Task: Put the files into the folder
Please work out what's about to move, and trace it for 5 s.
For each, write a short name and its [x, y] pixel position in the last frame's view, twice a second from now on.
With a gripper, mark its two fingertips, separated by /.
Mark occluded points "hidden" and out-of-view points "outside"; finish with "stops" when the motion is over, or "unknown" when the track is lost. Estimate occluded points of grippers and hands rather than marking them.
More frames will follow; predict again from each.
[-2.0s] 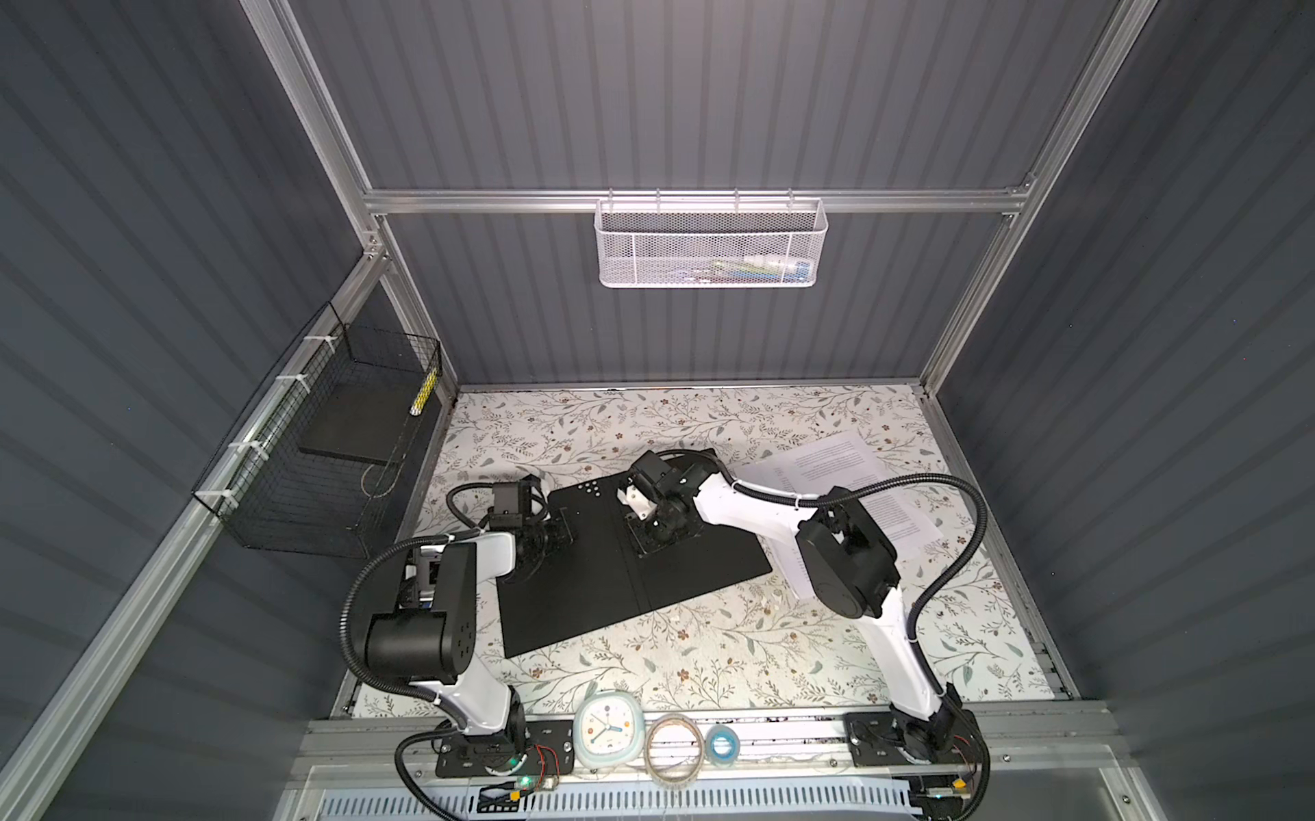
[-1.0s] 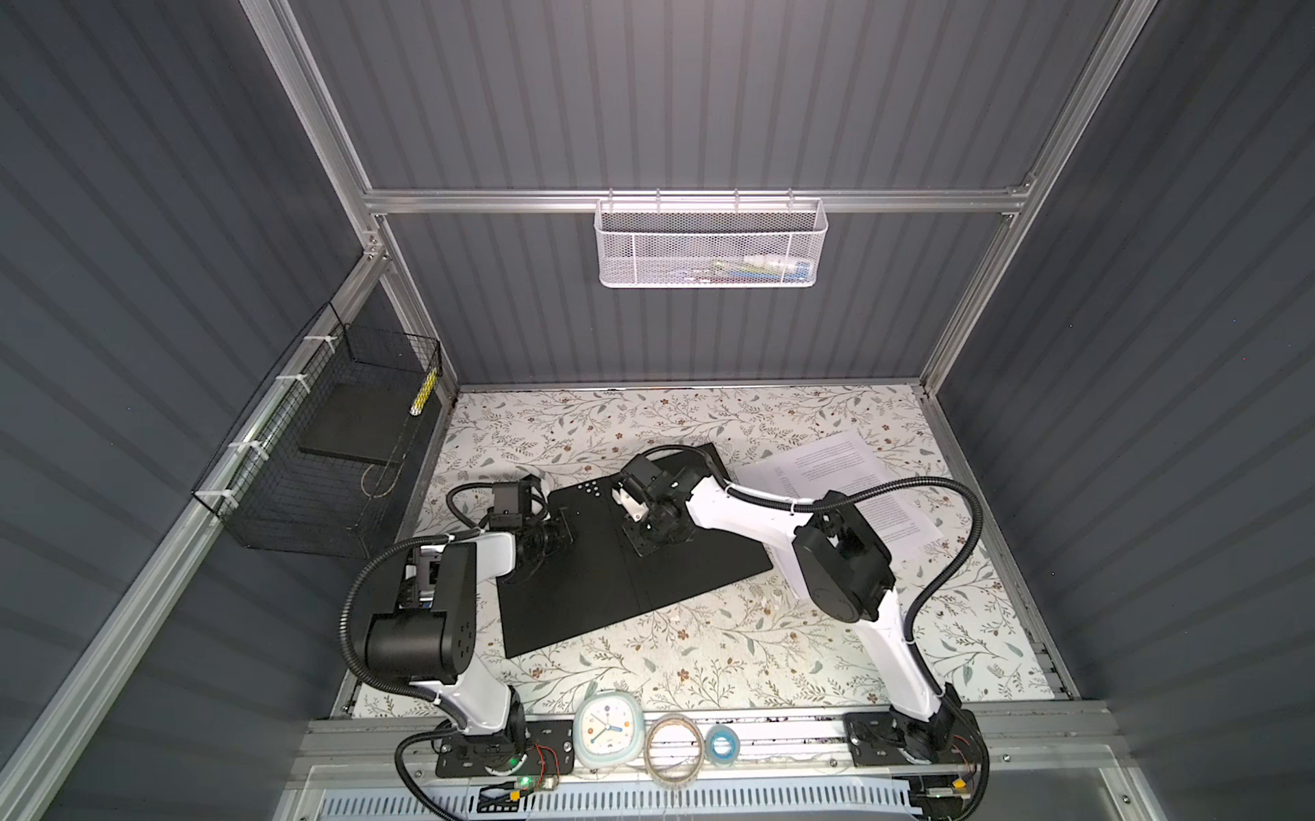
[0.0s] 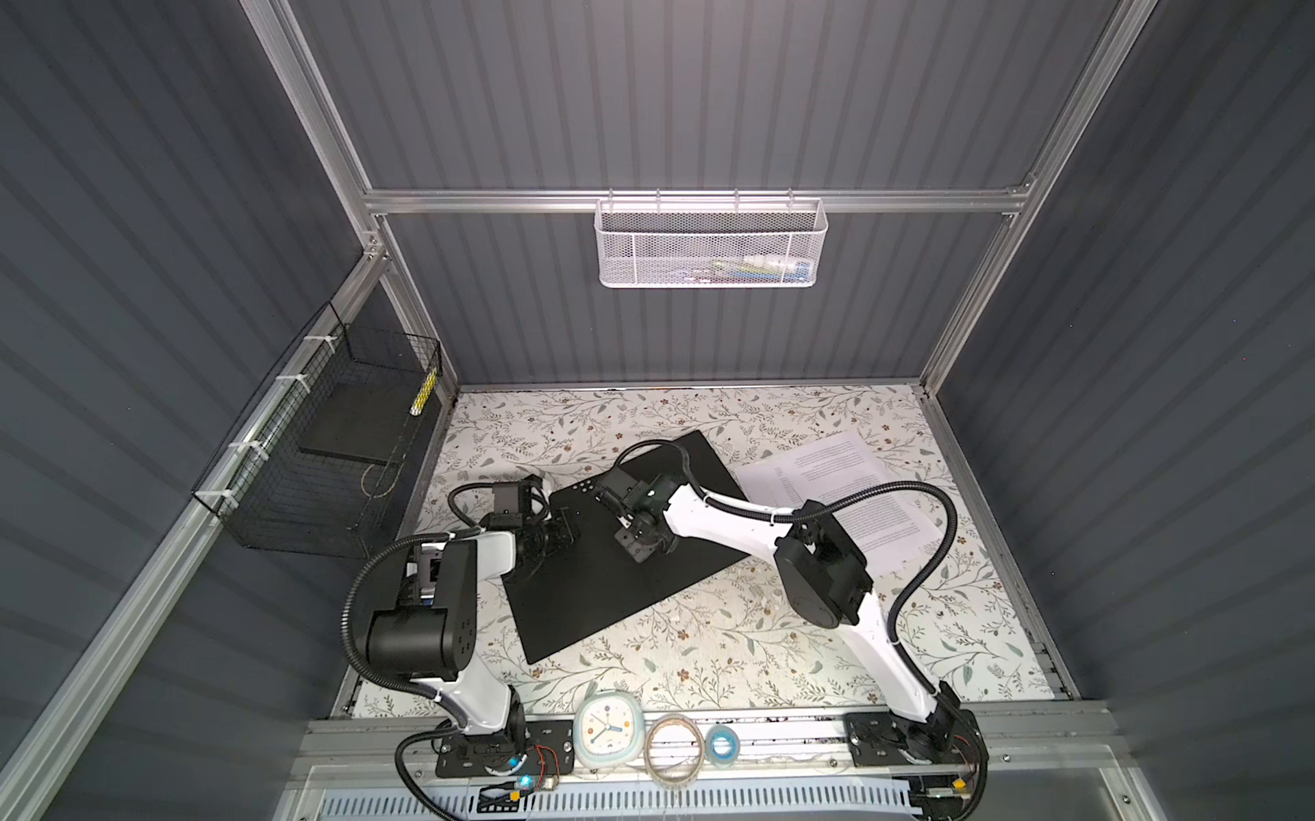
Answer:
robot's left gripper: [579, 531]/[580, 530] [579, 531]/[580, 530] [579, 531]/[580, 530] [579, 531]/[580, 530] [550, 535]/[581, 519] [514, 563]/[559, 537] [505, 576]/[548, 548] [504, 565]/[549, 540] [515, 528]/[560, 505] [662, 484]/[708, 477] [714, 502]/[758, 497]
robot's right gripper: [645, 540]/[646, 539] [643, 536]/[644, 535] [640, 525]/[647, 520] [652, 528]/[662, 524] [696, 457]/[721, 452] [697, 460]/[722, 458] [699, 479]/[723, 478] [707, 518]/[732, 520] [739, 506]/[767, 508] [859, 451]/[894, 460] [880, 440]/[918, 458]

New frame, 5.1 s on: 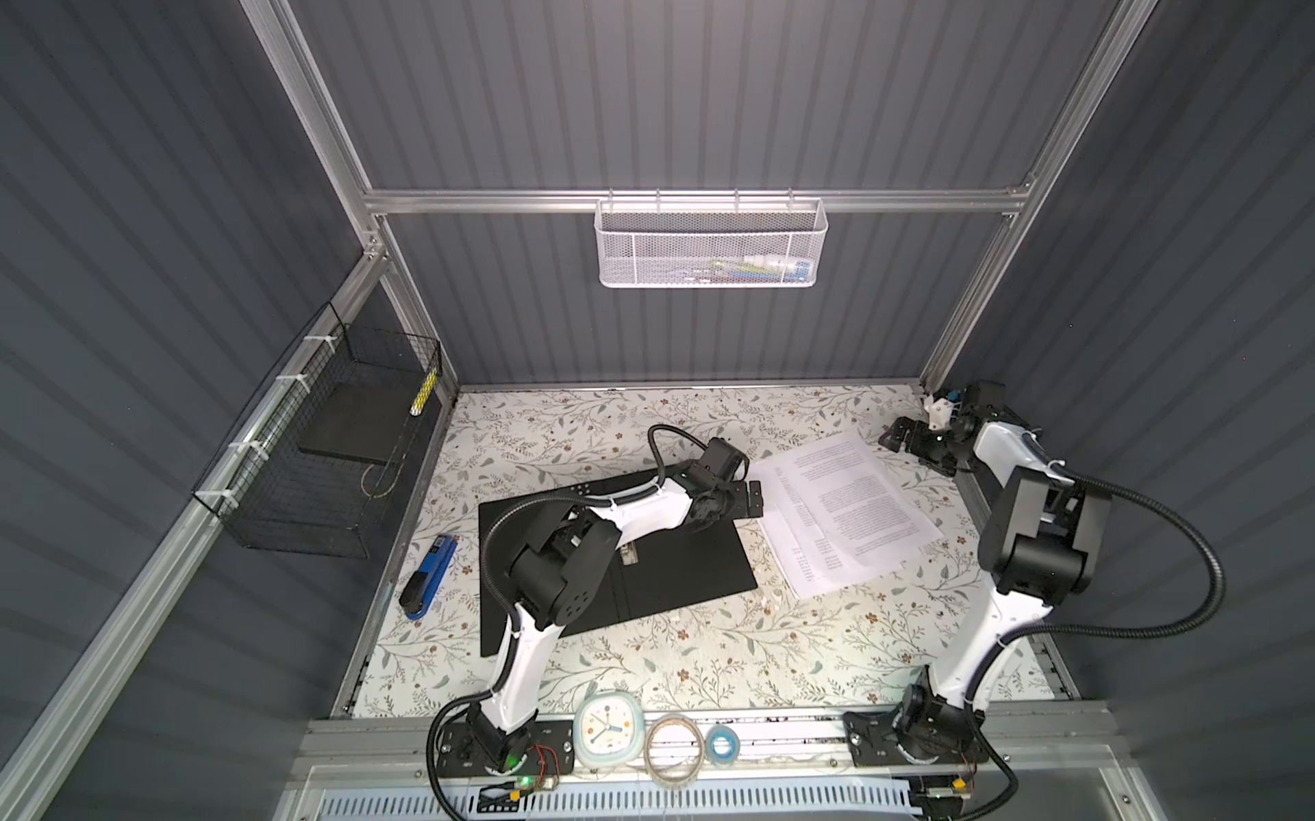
robot's left gripper: [716, 505]/[760, 500] [733, 503]/[775, 497] [742, 500]/[784, 494] [754, 495]/[795, 492] [760, 494]/[801, 498] [752, 503]/[793, 505] [765, 503]/[805, 504] [774, 497]/[812, 501] stops
robot's right gripper: [878, 441]/[916, 458] [869, 447]/[902, 467] [864, 454]/[895, 477] [857, 469]/[885, 494] [861, 485]/[892, 510] [865, 487]/[898, 512] [853, 487]/[886, 511] [856, 487]/[891, 510] [864, 482]/[899, 506] [852, 479]/[883, 504] [867, 481]/[901, 507]

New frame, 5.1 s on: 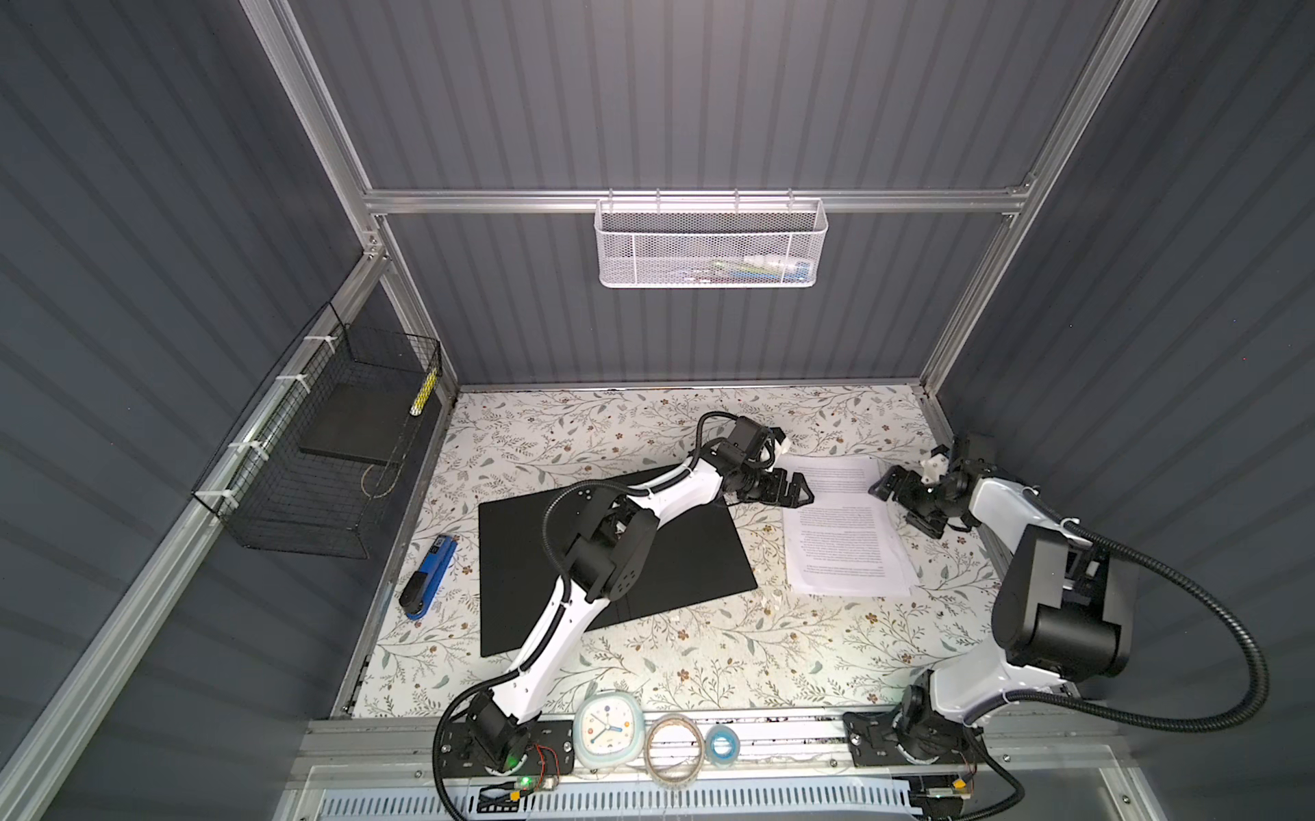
robot's left gripper: [775, 495]/[811, 498] [767, 526]/[805, 528] [777, 546]/[815, 551] [789, 557]/[825, 564] [794, 564]/[831, 574] [794, 562]/[831, 573] [793, 559]/[831, 569] [742, 514]/[784, 516] [770, 510]/[811, 511] [779, 511]/[821, 513] [787, 513]/[827, 515]
robot's right gripper: [871, 491]/[905, 518] [881, 514]/[916, 545] [879, 515]/[914, 546] [875, 534]/[907, 569] [882, 523]/[915, 558] [877, 539]/[913, 571] [879, 538]/[917, 571] [883, 506]/[922, 533] [879, 508]/[918, 532] [873, 518]/[912, 544] [873, 515]/[910, 541]

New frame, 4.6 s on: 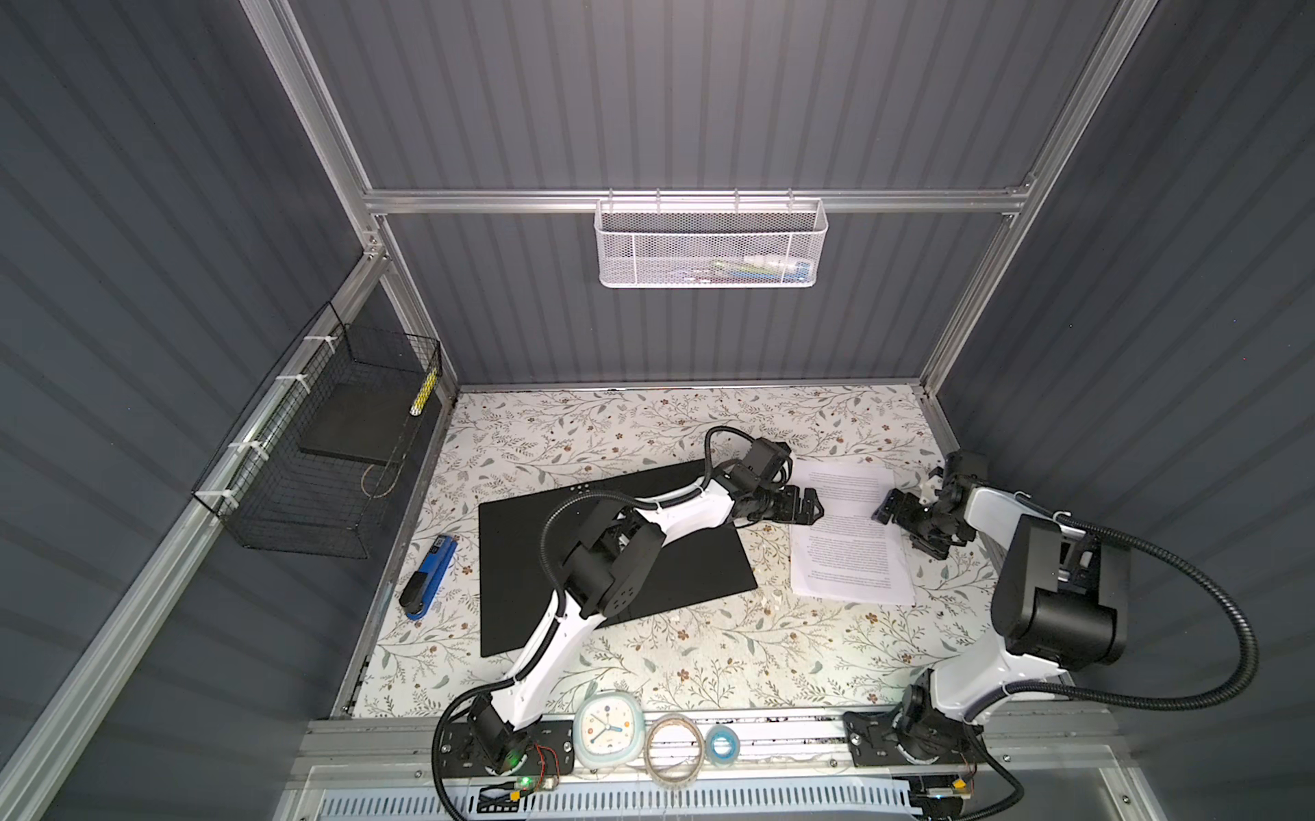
robot's right gripper: [874, 517]/[912, 543] [870, 514]/[906, 540] [864, 509]/[897, 535] [860, 507]/[891, 534] [859, 512]/[887, 542] [884, 528]/[923, 558] [875, 530]/[911, 559] [866, 518]/[896, 547] [854, 513]/[874, 544] [856, 494]/[869, 523] [837, 495]/[849, 523]

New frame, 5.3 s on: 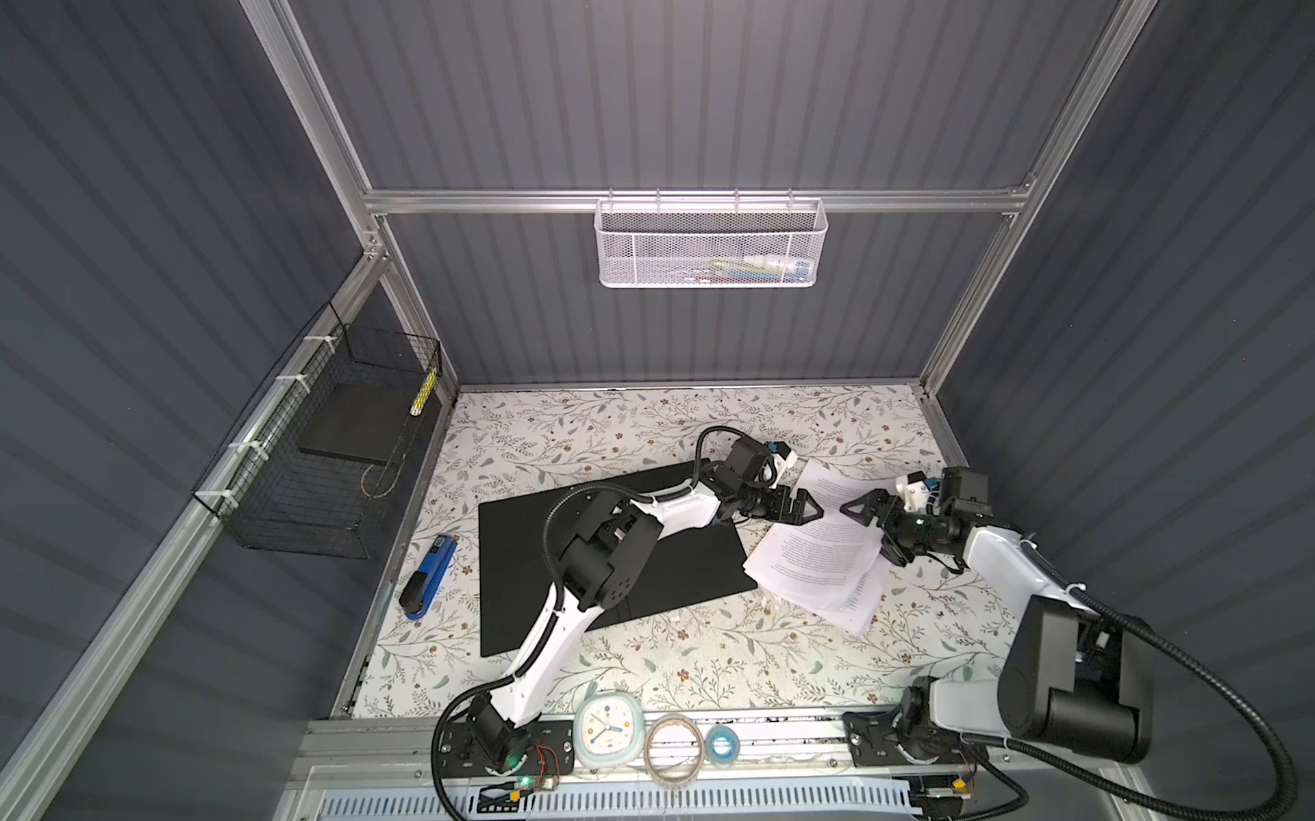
stack of printed papers: [826, 544] [830, 546] [830, 546] [822, 538] [815, 532] [817, 533] [822, 536] [822, 539] [816, 535] [775, 503] [748, 473]
robot's left gripper: [784, 509]/[819, 513] [784, 510]/[818, 513] [787, 512]/[821, 518] [792, 515]/[826, 521] [794, 517]/[827, 524] [795, 517]/[827, 524] [795, 517]/[827, 524] [796, 528]/[809, 530] [790, 536]/[791, 536] [764, 489]/[765, 489] [753, 477]/[754, 477]
robot's right gripper: [842, 509]/[864, 538] [864, 550]/[898, 582] [857, 541]/[887, 572] [849, 528]/[873, 559] [840, 524]/[857, 556] [849, 521]/[870, 553] [852, 553]/[880, 586] [847, 538]/[871, 569] [848, 541]/[874, 572] [846, 515]/[867, 540] [808, 488]/[817, 496]

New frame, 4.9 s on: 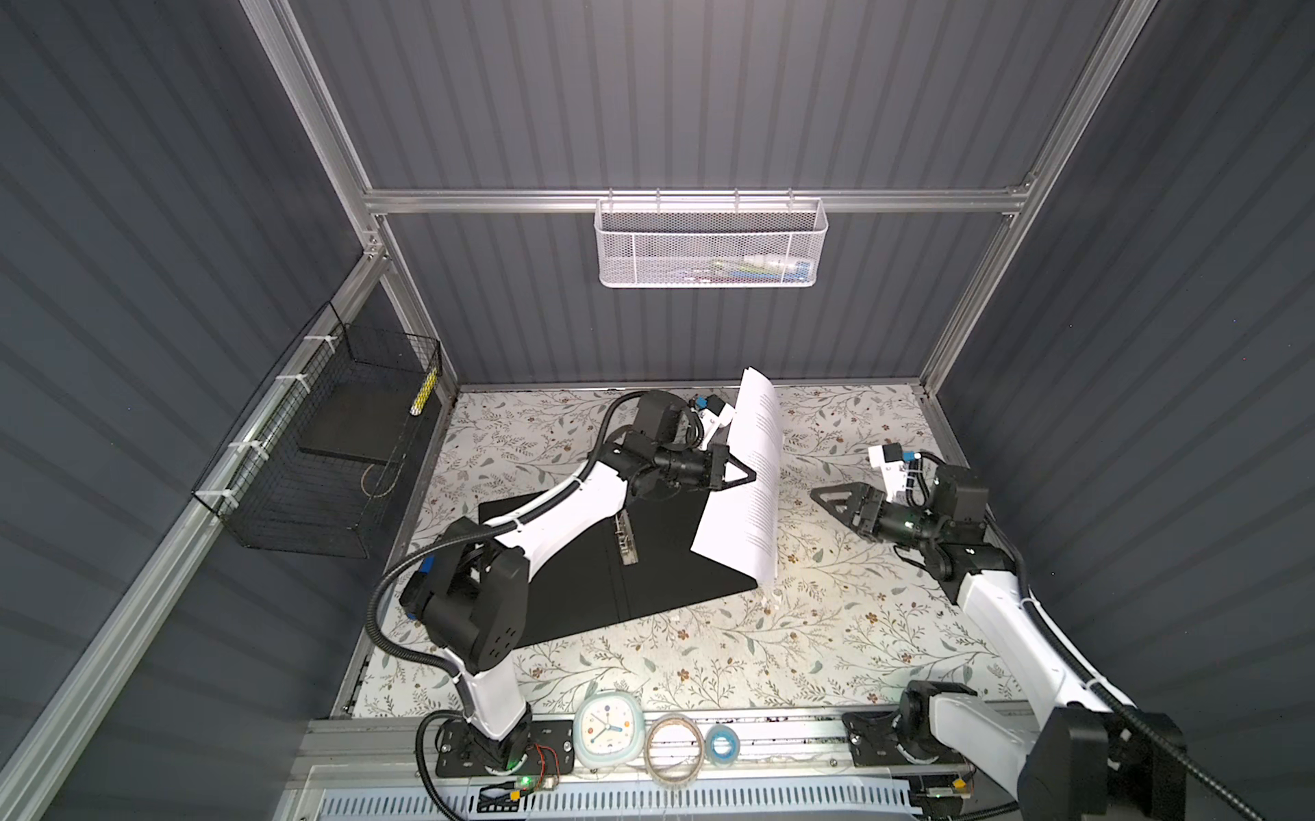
stack of printed papers: [746, 480] [755, 442] [759, 432] [765, 433] [760, 422] [755, 418] [757, 431] [734, 443] [744, 451] [712, 466] [705, 500]
robot's left gripper: [756, 478]/[756, 478] [752, 451]/[753, 452] [752, 443]/[753, 443] [751, 446]/[752, 446] [755, 429]/[755, 429] [757, 431]/[757, 431] [732, 440]/[733, 441] [697, 446]/[698, 446] [601, 445]/[651, 442] [541, 510]/[587, 493] [581, 534]/[619, 520]
robot's right gripper: [813, 493]/[826, 505] [805, 476]/[801, 474] [797, 477]/[783, 462] [796, 476]/[781, 461] [787, 471]/[773, 460] [785, 474]/[768, 457] [789, 468]/[774, 458] [762, 453]/[760, 455] [757, 444]/[757, 445] [705, 462]/[705, 462] [716, 491]/[716, 492]

